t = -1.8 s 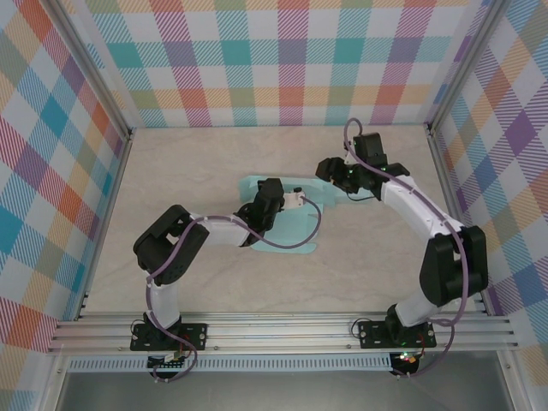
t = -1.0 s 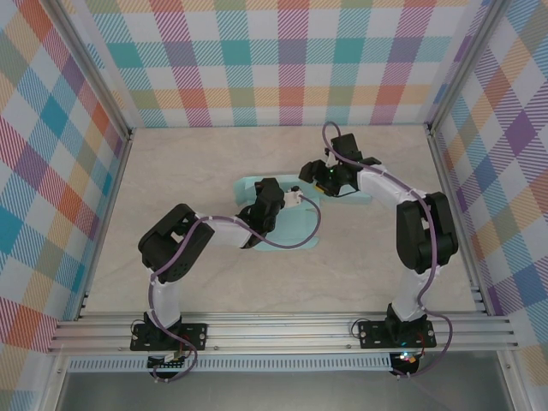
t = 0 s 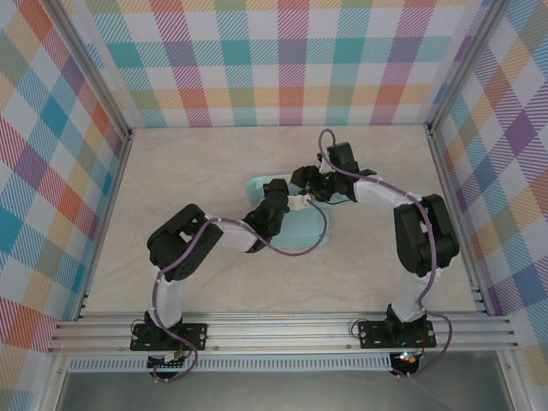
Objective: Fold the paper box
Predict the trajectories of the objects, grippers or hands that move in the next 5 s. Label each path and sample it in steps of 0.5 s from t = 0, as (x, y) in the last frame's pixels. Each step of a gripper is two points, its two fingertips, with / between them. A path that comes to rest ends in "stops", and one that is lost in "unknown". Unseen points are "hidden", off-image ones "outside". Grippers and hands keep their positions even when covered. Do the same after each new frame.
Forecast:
light blue paper box with flaps: (289, 208) (290, 212) (288, 215) (286, 216) (285, 216) (285, 215) (285, 215) (286, 215) (290, 217) (300, 223) (302, 225)
robot's left gripper: (282, 180)/(282, 180) (282, 182)/(282, 182) (278, 184)/(278, 184) (276, 186)/(276, 186) (275, 185)/(275, 186) (274, 185)/(274, 186) (274, 185)/(274, 185) (277, 185)/(277, 185) (282, 188)/(282, 188) (294, 197)/(294, 197) (294, 196)/(294, 196)
robot's right gripper: (291, 182)/(303, 191) (314, 192)/(330, 201) (328, 217)/(341, 224) (314, 207)/(325, 214) (312, 205)/(323, 212) (312, 207)/(318, 211) (304, 200)/(309, 204) (310, 202)/(317, 207) (349, 195)/(358, 202) (350, 193)/(358, 198) (344, 199)/(352, 204)

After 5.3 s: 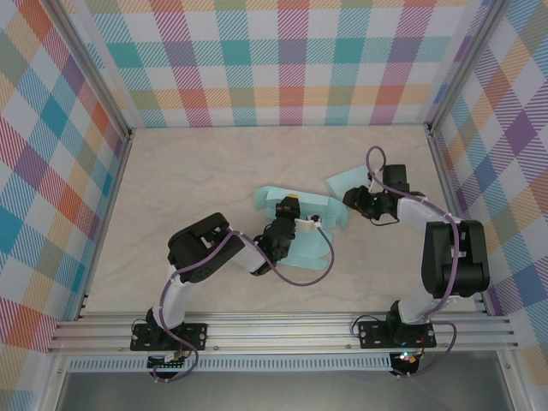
robot's left gripper: (294, 196)/(294, 196) (295, 196)/(295, 196) (293, 196)/(293, 196) (293, 196)/(293, 196) (293, 195)/(293, 195) (291, 195)/(291, 195) (291, 195)/(291, 196) (292, 196)/(292, 196) (281, 182)/(292, 202) (231, 180)/(265, 186) (208, 197)/(239, 190)
robot's right gripper: (343, 201)/(350, 207) (342, 206)/(350, 212) (351, 220)/(360, 226) (342, 214)/(351, 221) (333, 218)/(343, 223) (327, 215)/(336, 219) (323, 213)/(334, 214) (322, 208)/(328, 207) (325, 205)/(327, 204) (328, 205)/(329, 205) (326, 195)/(327, 195)

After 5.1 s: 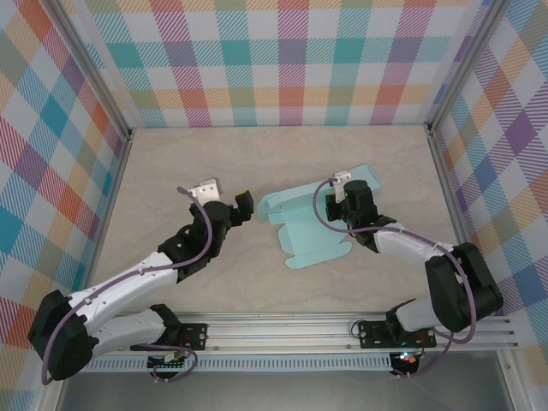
light blue paper box with flaps: (309, 223) (321, 219) (324, 218) stops
robot's left gripper: (211, 198)/(242, 192) (233, 198)/(262, 195) (251, 202)/(278, 201) (262, 195)/(289, 194) (278, 194)/(304, 194) (255, 211)/(279, 204) (278, 230)/(300, 226) (293, 216)/(313, 214) (290, 215)/(311, 212) (285, 222)/(306, 218) (306, 206)/(320, 206)
robot's right gripper: (330, 195)/(331, 195) (348, 195)/(349, 195) stops

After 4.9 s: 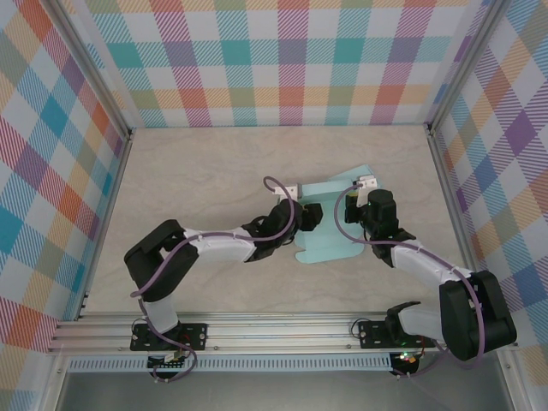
robot's left gripper: (304, 207)/(318, 207) (303, 212)/(319, 212) (283, 220)/(304, 218) (294, 210)/(311, 210) (299, 209)/(315, 210) (274, 214)/(297, 219) (236, 195)/(253, 196) (257, 196)/(272, 199) (278, 202)/(292, 208) (282, 206)/(297, 214) (278, 206)/(293, 216)

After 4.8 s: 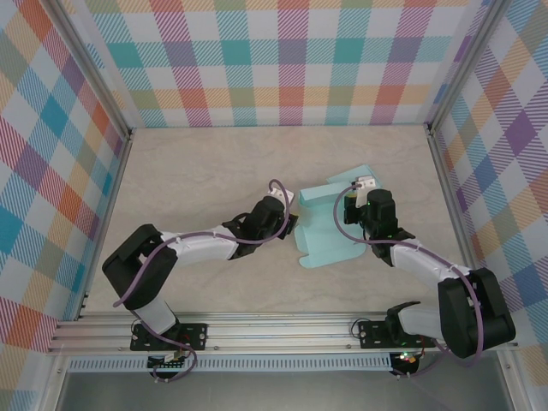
light blue paper box with flaps: (330, 223) (330, 222) (324, 219) (313, 214) (297, 212) (280, 216) (272, 222) (274, 230) (282, 241) (286, 242) (289, 236)
robot's left gripper: (277, 207)/(292, 215) (281, 205)/(297, 217) (291, 197)/(302, 204) (290, 186)/(293, 187) (273, 177)/(276, 177) (254, 183)/(256, 183) (240, 192)/(242, 191) (237, 195)/(257, 193) (221, 201)/(252, 198) (215, 205)/(247, 202) (211, 206)/(243, 203)
robot's right gripper: (348, 197)/(349, 196) (348, 197)/(349, 197) (347, 197)/(348, 197) (339, 197)/(340, 196) (325, 199)/(327, 199) (309, 194)/(310, 194) (296, 202)/(297, 202) (305, 212)/(306, 212) (309, 227)/(310, 227) stops

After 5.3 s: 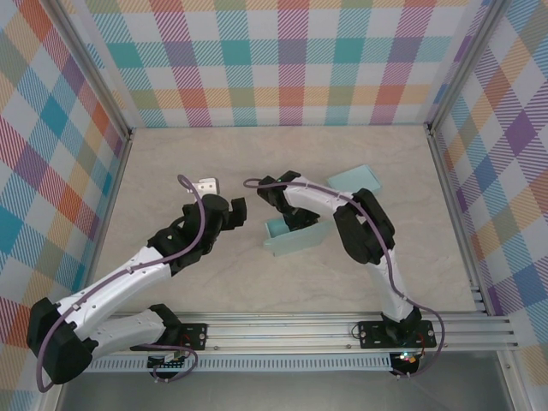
light blue paper box with flaps: (294, 235) (294, 235) (295, 235) (295, 235) (295, 235) (294, 232) (292, 223) (290, 217) stops
robot's left gripper: (203, 203)/(236, 200) (195, 204)/(227, 200) (206, 207)/(231, 205) (235, 211)/(250, 212) (245, 220)/(258, 220) (254, 232)/(266, 231) (281, 251)/(293, 252) (250, 196)/(278, 204) (244, 186)/(264, 200) (258, 190)/(268, 200) (260, 195)/(264, 199)
robot's right gripper: (312, 223)/(313, 223) (310, 226)/(323, 219) (300, 195)/(320, 188) (343, 235)/(361, 237) (318, 259)/(324, 262) (308, 242)/(311, 245) (312, 201)/(316, 204) (346, 190)/(359, 195) (333, 210)/(350, 212) (320, 206)/(336, 205) (315, 210)/(320, 210)

